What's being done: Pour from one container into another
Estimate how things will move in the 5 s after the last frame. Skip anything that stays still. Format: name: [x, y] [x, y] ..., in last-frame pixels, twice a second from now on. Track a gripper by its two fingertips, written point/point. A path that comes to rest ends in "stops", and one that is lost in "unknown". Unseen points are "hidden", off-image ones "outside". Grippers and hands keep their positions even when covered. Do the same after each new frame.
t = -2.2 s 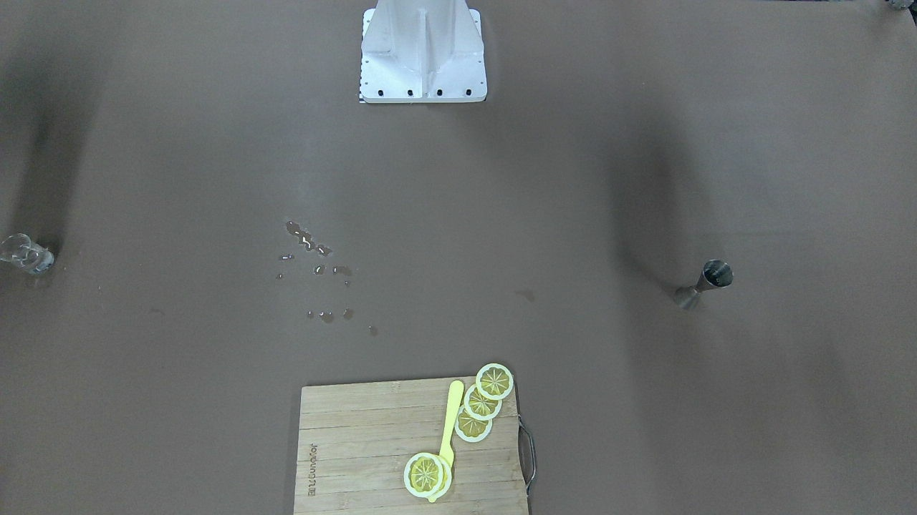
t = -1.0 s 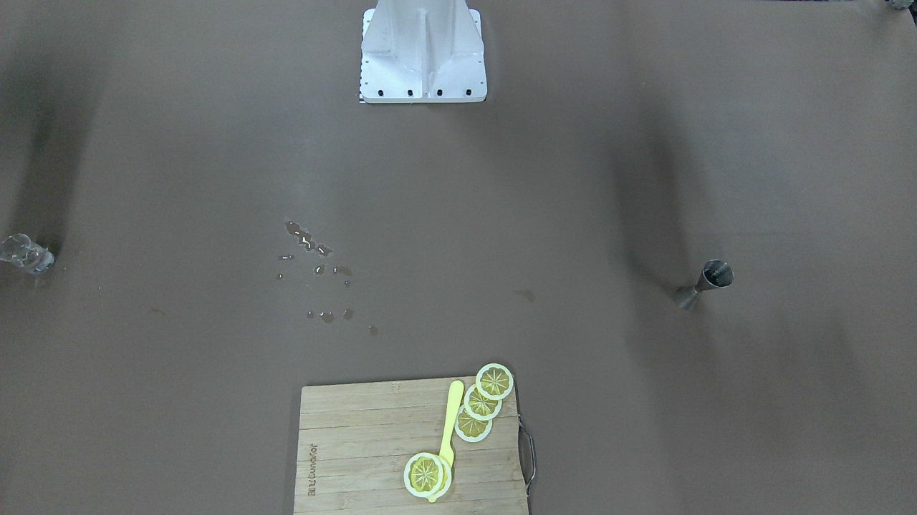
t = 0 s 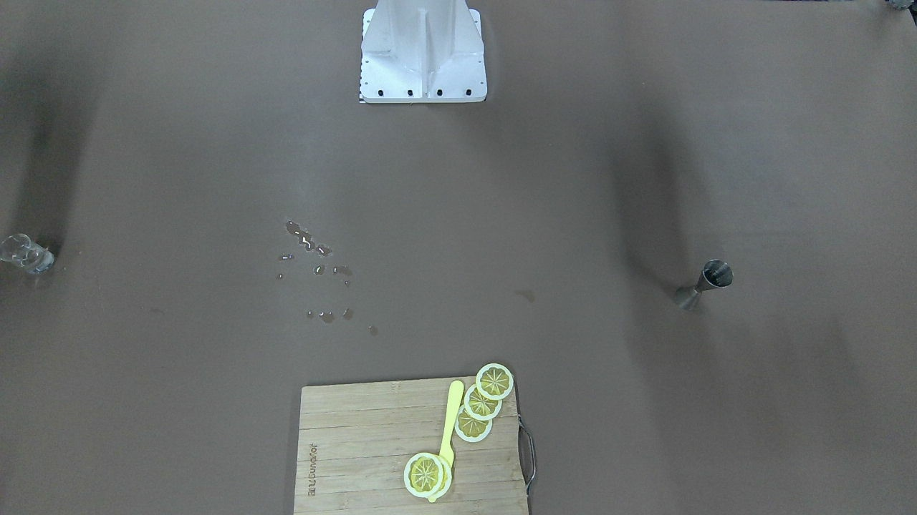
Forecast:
robot's left gripper: outside outside outside outside outside outside outside [860, 279]/[789, 273] [782, 252]/[722, 252] [778, 225]/[723, 229] [754, 205]/[701, 209]

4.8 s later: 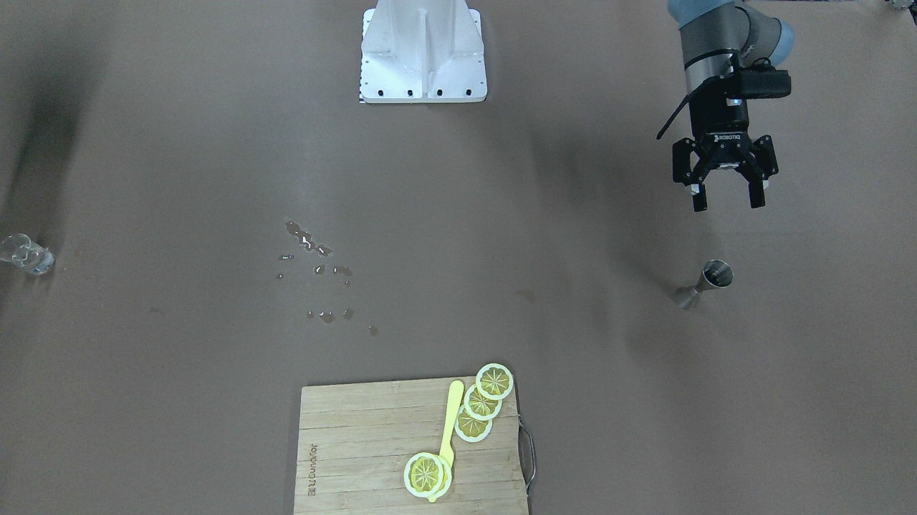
robot's left gripper: [758, 209]/[705, 213] [756, 208]/[705, 213] [749, 223]/[699, 231] [733, 241]/[684, 250] [736, 259]/[687, 271] [736, 272]/[689, 284] [732, 281]/[686, 295] [730, 286]/[685, 300] stops
robot's right gripper: outside outside outside outside [17, 216]/outside [36, 233]/outside [48, 233]/outside [49, 242]/[0, 274] [56, 247]/[8, 279] [61, 250]/[14, 281] [59, 257]/[27, 279]

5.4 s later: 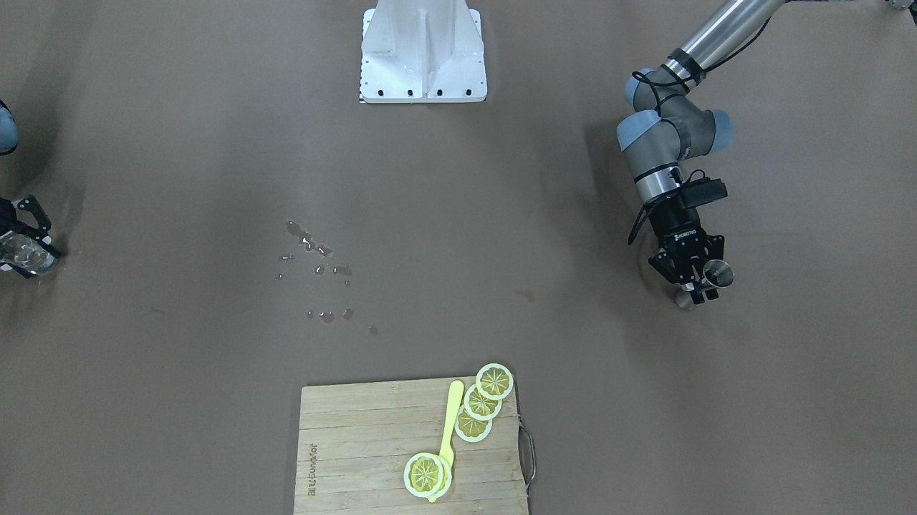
small clear glass cup: [27, 253] [48, 256] [68, 259] [88, 262] [127, 250] [167, 237] [201, 224] [219, 209] [236, 193] [249, 187] [264, 184]
steel double-cone jigger: [706, 283] [703, 280] [700, 278] [696, 275] [665, 269] [632, 262] [591, 255] [523, 241] [455, 227] [414, 233] [388, 238]
robot's left gripper: [715, 299]/[700, 304] [711, 299]/[701, 303] [708, 299]/[698, 302] [700, 295]/[690, 298] [674, 282]/[663, 284] [642, 278]/[630, 280] [596, 278]/[583, 278] [524, 267]/[512, 263] [457, 245]/[448, 238] [417, 250]/[411, 241] [384, 261]/[380, 251]
robot's right gripper: [58, 260]/[32, 277] [63, 256]/[38, 275] [87, 254]/[64, 276] [121, 265]/[100, 290] [163, 254]/[144, 281] [201, 245]/[183, 272] [228, 226]/[211, 254] [248, 207]/[231, 235] [262, 193]/[247, 221] [268, 192]/[254, 220] [286, 188]/[273, 215]

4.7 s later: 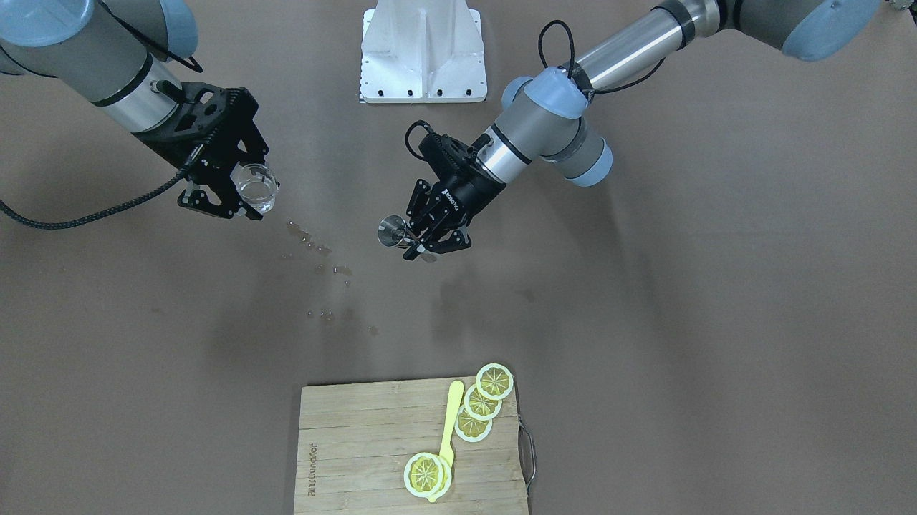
small clear glass cup: [254, 186] [271, 182] [283, 192] [295, 203] [304, 205] [308, 195] [312, 200] [316, 205] stops
steel double-cone jigger: [403, 237] [379, 239] [365, 236] [353, 232] [345, 230] stops
robot's left gripper: [407, 258]/[401, 249] [372, 258]/[368, 247] [351, 252]/[348, 241] stops
robot's right gripper: [275, 191]/[261, 218] [291, 188]/[279, 216] [294, 192]/[283, 219] [298, 197]/[286, 225] [308, 200]/[296, 228] [308, 193]/[296, 221] [304, 193]/[293, 221] [309, 201]/[297, 229] [310, 201]/[298, 228] stops

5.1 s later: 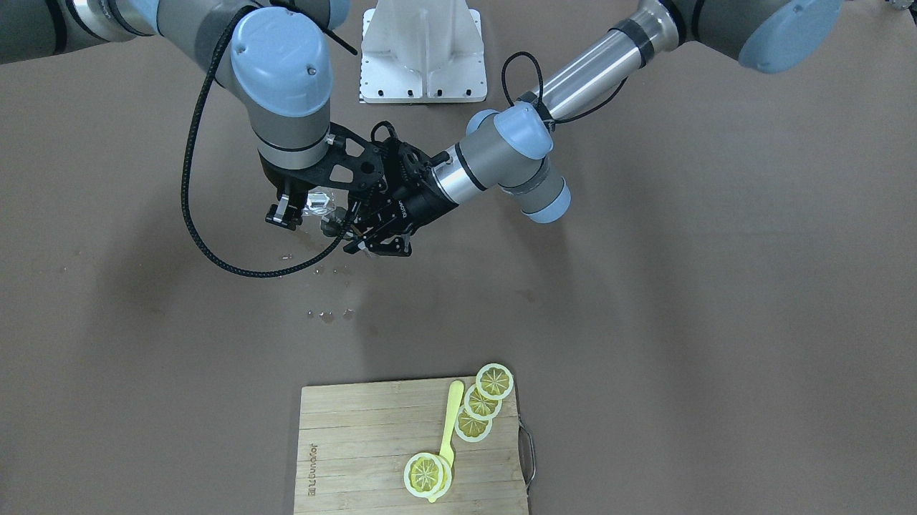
small clear glass cup: [319, 203] [319, 202] [319, 202] [320, 203] [321, 204] [302, 204] [241, 203] [180, 201] [126, 199] [88, 202] [64, 210]
steel double-cone jigger: [345, 230] [345, 230] [345, 230] [345, 230] [345, 230] [347, 230] [351, 230] [356, 229] [386, 229] [431, 227] [483, 215]
robot's left gripper: [347, 251]/[345, 240] [347, 251]/[344, 240] [347, 251]/[344, 240] [347, 251]/[345, 240] [347, 251]/[344, 240] [347, 251]/[344, 240] [347, 250]/[344, 239] [350, 249]/[347, 239] [381, 250]/[378, 240] [436, 248]/[431, 238] [483, 242]/[477, 232]
robot's right gripper: [308, 193]/[297, 221] [308, 191]/[296, 219] [307, 191]/[296, 219] [309, 194]/[299, 222] [314, 204]/[305, 233] [305, 201]/[296, 229] [262, 194]/[250, 222] [200, 204]/[180, 230] [152, 205]/[126, 227] [116, 212]/[87, 231] [85, 222]/[58, 239]

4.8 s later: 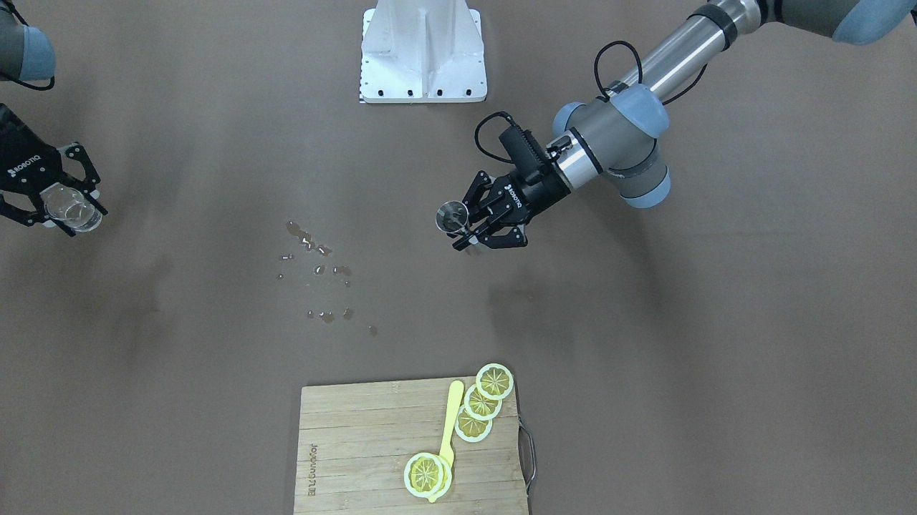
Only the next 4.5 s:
small clear glass cup: [72, 207] [51, 215] [39, 224] [44, 233] [50, 240] [56, 242] [59, 243] stops
steel double-cone jigger: [457, 225] [530, 199] [597, 185] [652, 193] [692, 206] [712, 228] [736, 241] [749, 254] [736, 278] [723, 301]
robot's left gripper: [465, 247]/[459, 236] [522, 227]/[514, 217] [590, 203]/[580, 195] [648, 208]/[635, 203] [692, 237]/[678, 235] [710, 256]/[696, 257] [743, 262]/[730, 265] [772, 266]/[761, 271] [765, 295]/[755, 301] [735, 318]/[725, 324]
robot's right gripper: [96, 219]/[68, 236] [73, 228]/[46, 244] [69, 233]/[41, 250] [73, 248]/[46, 265] [81, 249]/[55, 266] [86, 251]/[61, 268] [87, 251]/[62, 268] [89, 250]/[64, 267] [94, 239]/[50, 269] [94, 236]/[48, 268]

